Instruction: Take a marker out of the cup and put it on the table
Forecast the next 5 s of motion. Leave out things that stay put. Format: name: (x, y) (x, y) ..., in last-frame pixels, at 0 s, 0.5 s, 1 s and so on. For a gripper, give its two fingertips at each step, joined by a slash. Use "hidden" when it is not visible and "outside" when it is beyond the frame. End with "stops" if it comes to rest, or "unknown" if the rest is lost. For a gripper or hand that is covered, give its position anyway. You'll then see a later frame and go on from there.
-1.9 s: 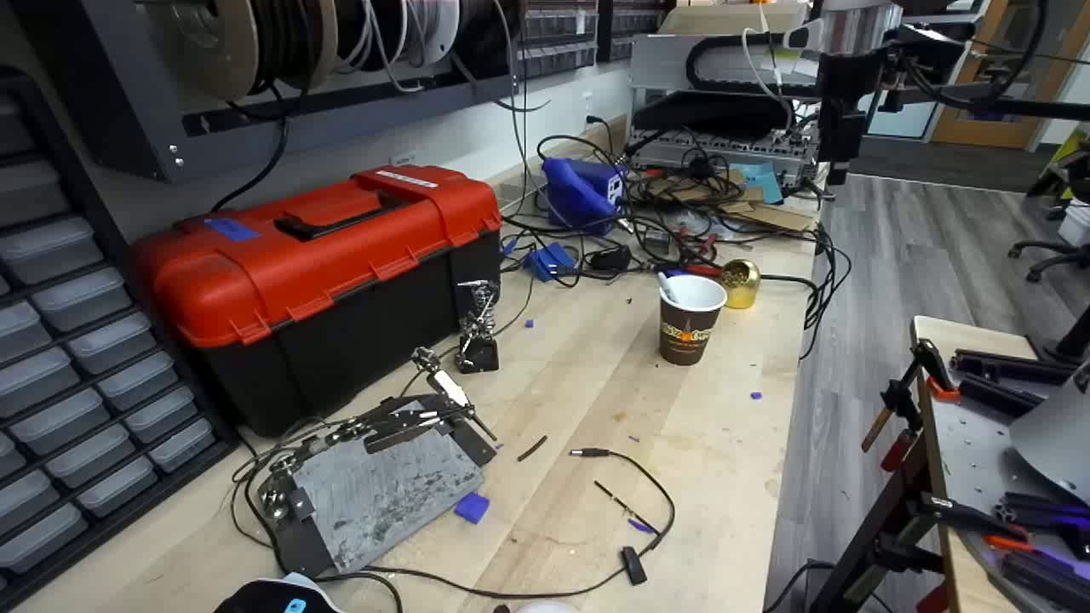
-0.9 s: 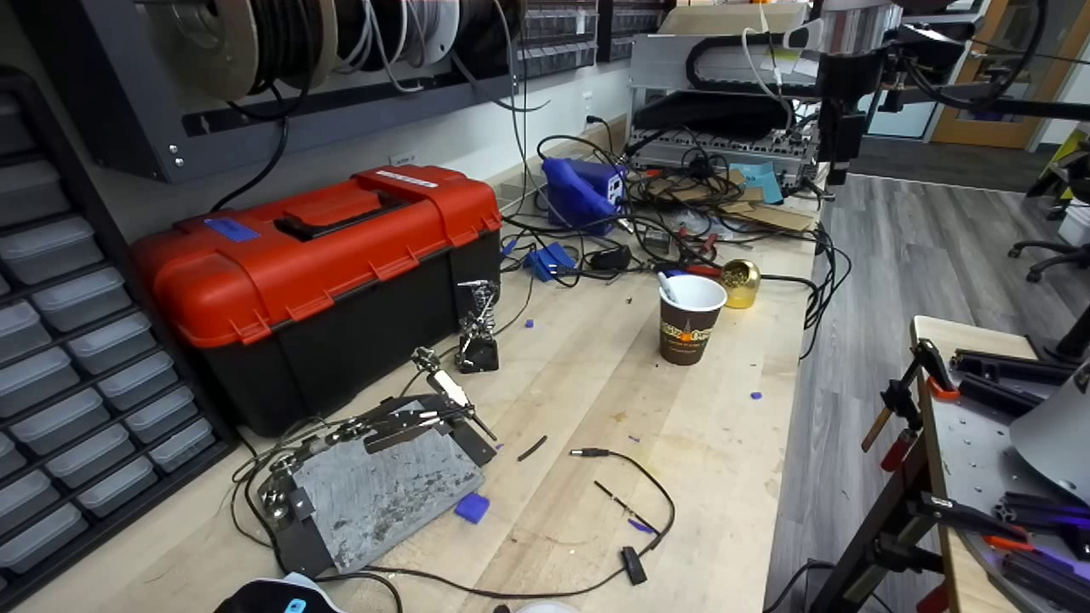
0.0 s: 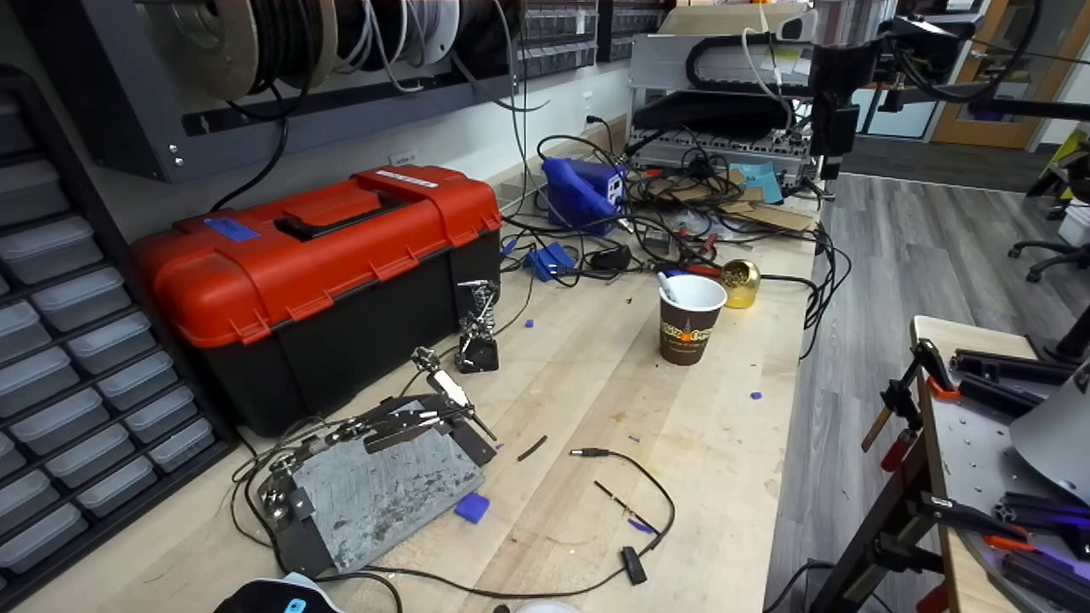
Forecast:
gripper: (816, 155)/(827, 177) (789, 129)/(804, 151) (753, 115)/(776, 135) (706, 132)/(725, 154) (678, 167)/(696, 190) (677, 200)/(695, 224) (675, 225)/(695, 249) (667, 240)/(688, 265) (654, 247)/(673, 272) (653, 258)/(671, 283) (659, 270)/(669, 285)

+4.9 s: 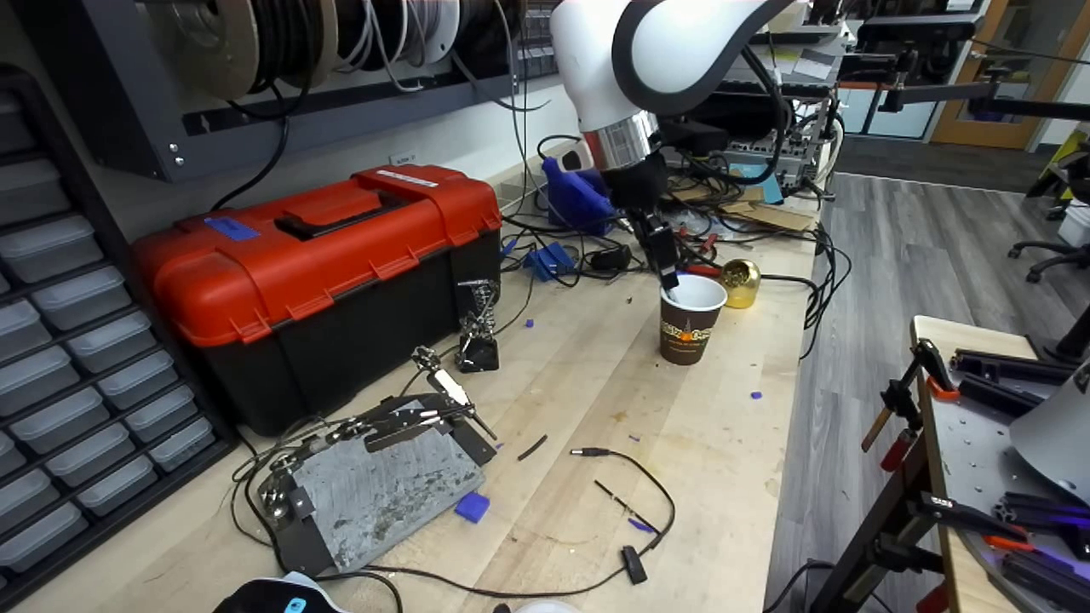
grey marker with black cap: (678, 312) (683, 310) (688, 305) (711, 294) (727, 266) (747, 216) (752, 190) (733, 202) (708, 223) (691, 257) (664, 314)
brown paper cup: (690, 318) (688, 318) (693, 315) (712, 311) stops
gripper: (658, 269)/(670, 285) (664, 279)/(666, 282) (667, 276)/(668, 277) (694, 269)/(694, 270) (711, 232)/(712, 233) (731, 178)/(731, 179) (740, 145)/(741, 145) (714, 162)/(715, 162) (683, 186)/(684, 187) (662, 224)/(664, 225) (651, 273)/(652, 274)

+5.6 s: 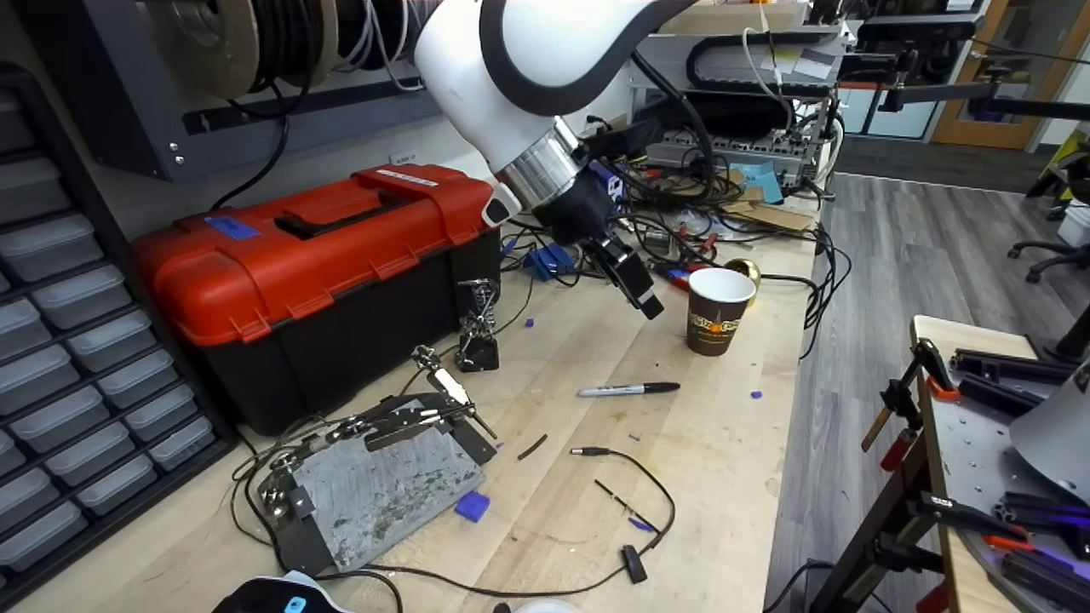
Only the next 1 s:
gripper: (644, 306)/(653, 313) (624, 296)/(645, 318) (629, 285)/(653, 312)

